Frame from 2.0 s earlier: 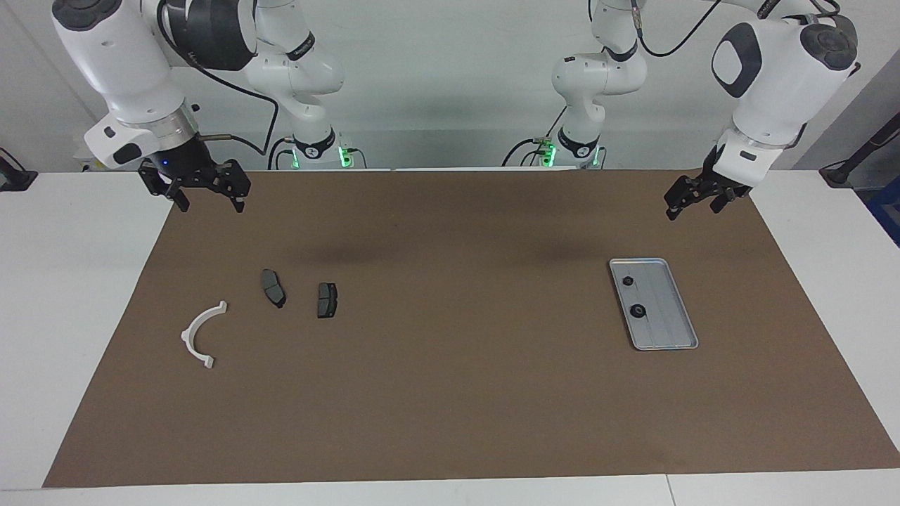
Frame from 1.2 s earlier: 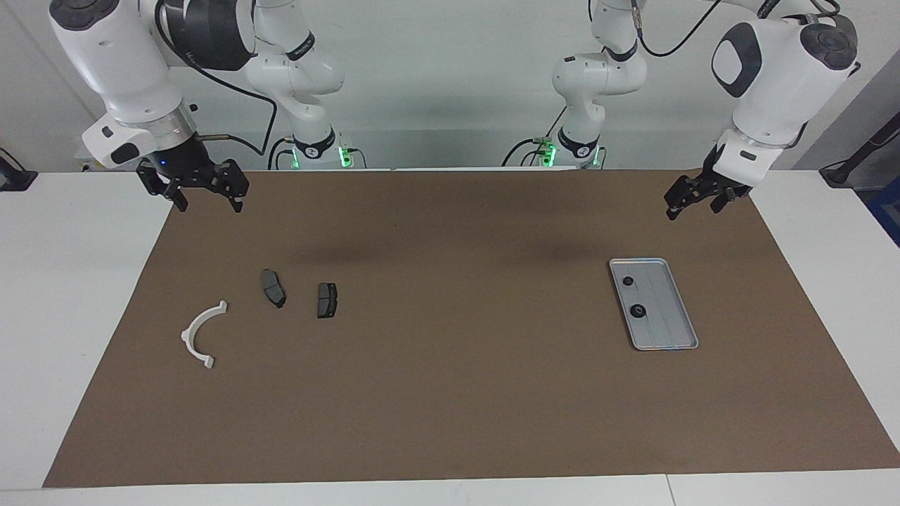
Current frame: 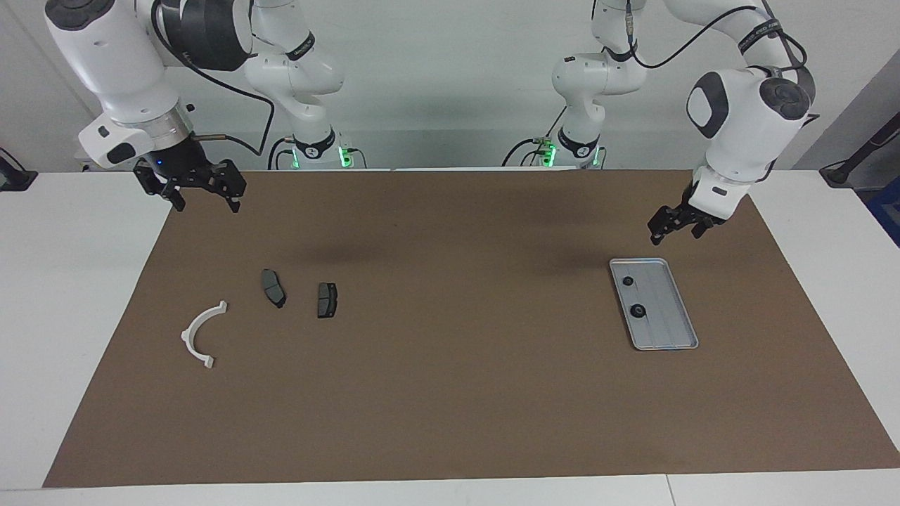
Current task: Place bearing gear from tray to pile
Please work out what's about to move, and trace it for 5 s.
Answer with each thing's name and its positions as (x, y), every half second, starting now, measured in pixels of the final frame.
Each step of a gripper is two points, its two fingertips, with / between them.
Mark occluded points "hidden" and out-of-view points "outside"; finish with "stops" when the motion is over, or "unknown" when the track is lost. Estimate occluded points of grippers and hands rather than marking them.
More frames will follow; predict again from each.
small black bearing gear: (627, 280) (627, 280) (627, 280) (627, 280) (627, 280) (627, 280) (627, 280) (627, 280) (628, 280) (621, 283) (553, 288)
robot's left gripper: (658, 241)/(696, 234) (651, 256)/(674, 252) (637, 269)/(658, 265) (625, 282)/(643, 279) (625, 284)/(643, 281) (626, 286)/(640, 283) (625, 286)/(639, 283) (624, 285)/(638, 282) (625, 284)/(633, 283) (629, 287)/(638, 284) (557, 286)/(566, 283)

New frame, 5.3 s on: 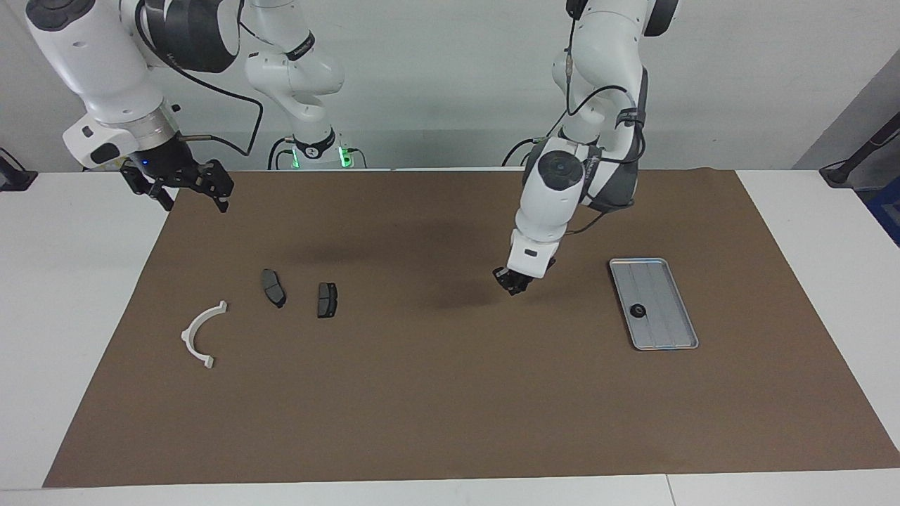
small black bearing gear: (512, 291) (491, 299) stops
robot's left gripper: (509, 295)/(518, 291) (491, 303)/(500, 299) (487, 301)/(496, 298) (485, 303)/(497, 297) (494, 314)/(526, 297) (574, 314)/(604, 297) (629, 315)/(654, 307) stops
robot's right gripper: (171, 207)/(222, 208) (172, 207)/(222, 209) (171, 211)/(222, 213) (171, 214)/(222, 215) (178, 229)/(229, 229) (258, 270)/(306, 271) (402, 270)/(441, 271) (439, 262)/(476, 261) (466, 288)/(502, 287) (473, 300)/(509, 300) (481, 299)/(516, 298)

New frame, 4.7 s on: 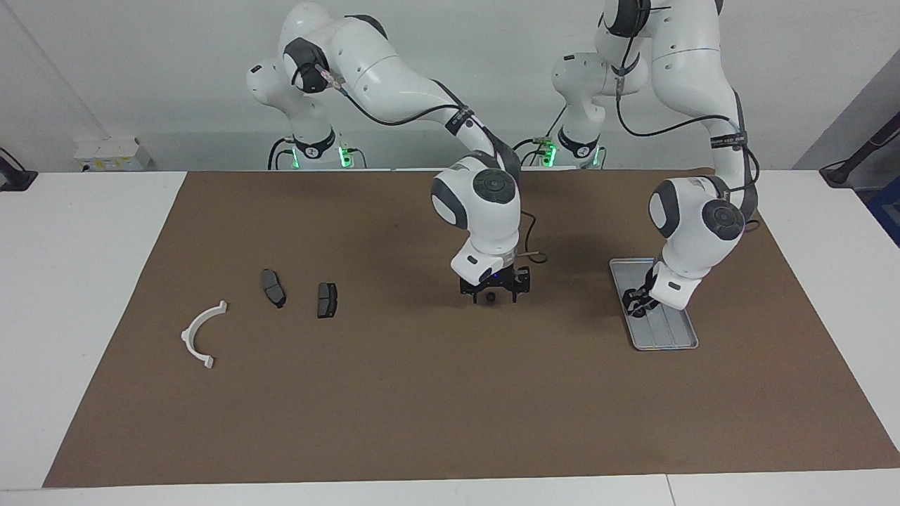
small black bearing gear: (491, 297) (491, 297) (491, 297) (491, 297) (472, 311) (359, 351) (258, 349) (242, 333) (242, 330) (247, 332) (249, 333)
large black bearing gear: (637, 311) (637, 311) (637, 311) (637, 311) (637, 311) (569, 306) (497, 299) (483, 308) stops
robot's left gripper: (631, 312)/(652, 307) (631, 315)/(652, 309) (631, 315)/(649, 310) (633, 315)/(645, 311) (635, 315)/(647, 312) (578, 313)/(590, 307) (478, 303)/(490, 296) (477, 314)/(489, 307) (477, 317)/(488, 311) (473, 317)/(484, 310) (469, 319)/(488, 308)
robot's right gripper: (476, 301)/(512, 300) (478, 299)/(513, 299) (475, 300)/(509, 300) (486, 300)/(497, 300) (477, 307)/(488, 307) (360, 359)/(372, 358) (245, 342)/(257, 339) (230, 334)/(242, 332) (238, 332)/(249, 330) stops

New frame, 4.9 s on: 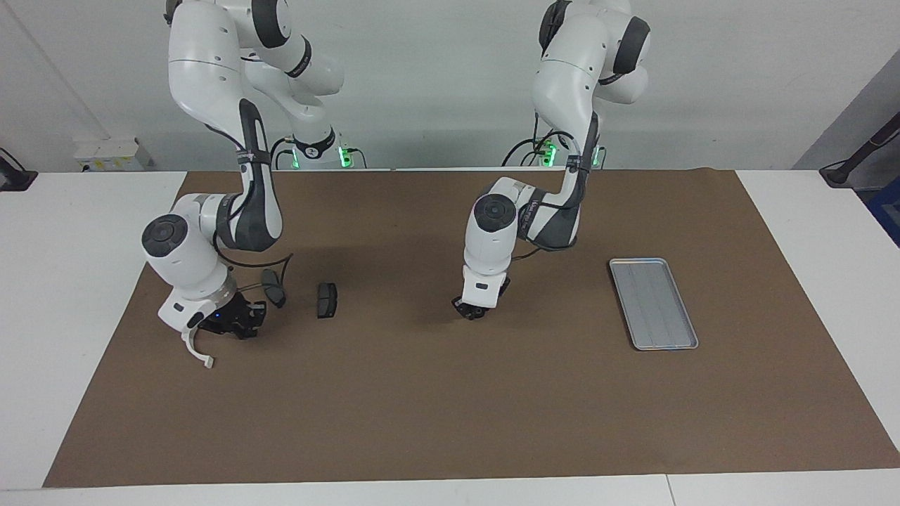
robot's left gripper: (471, 318)/(484, 310) (486, 324)/(516, 303) (564, 296)/(595, 275) (623, 260)/(659, 243) (673, 206)/(712, 194) (669, 206)/(707, 195) (670, 216)/(709, 206) stops
robot's right gripper: (242, 336)/(253, 333) (244, 338)/(266, 335) (333, 310)/(362, 307) (416, 292)/(444, 291) (467, 312)/(493, 311) (480, 318)/(506, 317) (467, 331)/(491, 331) (469, 322)/(505, 321) (463, 322)/(498, 322) stops

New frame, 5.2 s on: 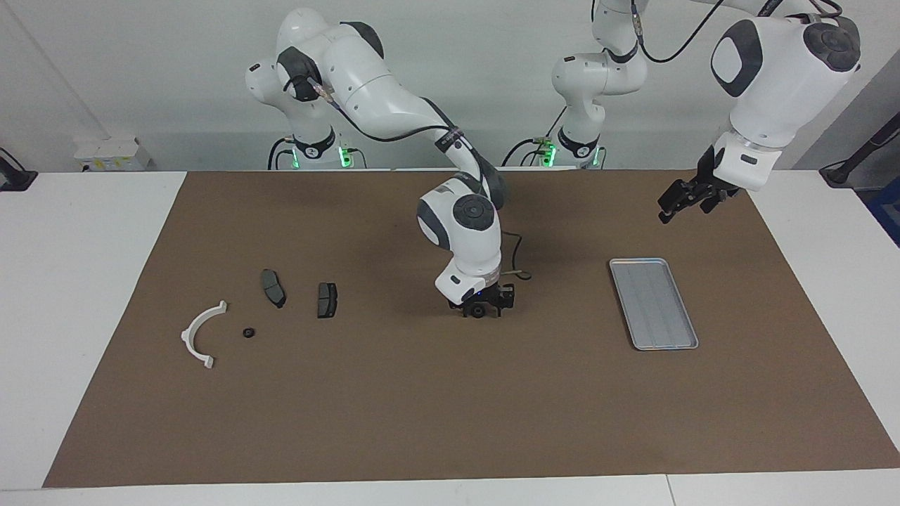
large black bearing gear: (478, 311) (481, 311) (466, 316) (397, 329) (298, 344) (282, 332) (275, 325) stops
robot's right gripper: (466, 314)/(498, 314) (475, 315)/(489, 315) (466, 318)/(480, 318) (395, 334)/(411, 333) (288, 347)/(305, 343) (276, 337)/(291, 333) (265, 328)/(280, 324) (265, 329)/(280, 325) (268, 330)/(283, 326) (264, 331)/(288, 325) (229, 322)/(274, 314)

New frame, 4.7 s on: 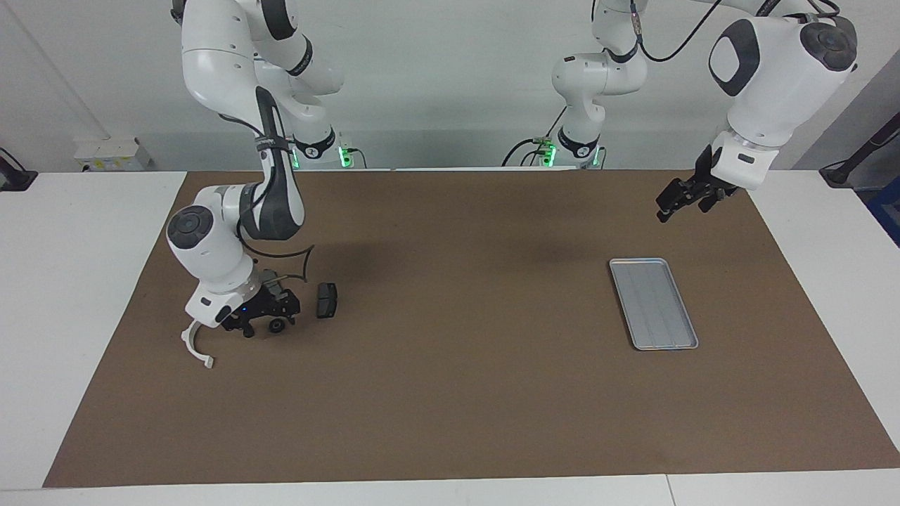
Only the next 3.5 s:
robot's right gripper: (252, 332)/(290, 322) (210, 303)/(259, 296) (188, 223)/(242, 219) (203, 198)/(256, 196) (189, 193)/(242, 192) (187, 191)/(239, 191) (185, 190)/(238, 190) (178, 189)/(230, 190)

